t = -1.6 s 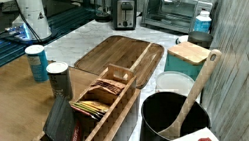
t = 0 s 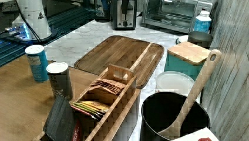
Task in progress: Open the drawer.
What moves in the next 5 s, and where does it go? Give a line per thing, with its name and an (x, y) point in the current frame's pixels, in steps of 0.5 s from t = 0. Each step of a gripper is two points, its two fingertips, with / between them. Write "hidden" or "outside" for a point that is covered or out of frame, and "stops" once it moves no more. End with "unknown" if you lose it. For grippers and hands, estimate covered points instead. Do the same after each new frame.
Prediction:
wooden drawer: hidden hidden hidden hidden hidden hidden hidden hidden hidden (82, 83) (91, 75)
black robot gripper: (106, 11)/(125, 14) (97, 28)/(117, 26) (88, 45)/(108, 39) (85, 57)/(105, 50) (86, 66)/(104, 58) (87, 73)/(104, 66) (89, 78)/(106, 71) (92, 77)/(109, 71) (96, 73)/(113, 67) (100, 69)/(117, 64) (109, 60)/(124, 56)

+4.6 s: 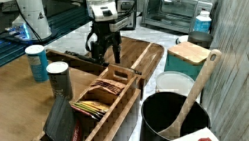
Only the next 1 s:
wooden drawer: (82, 83) (94, 73) (101, 67)
black robot gripper: (101, 68)/(118, 63) (110, 58)/(126, 54) (117, 52)/(131, 49)

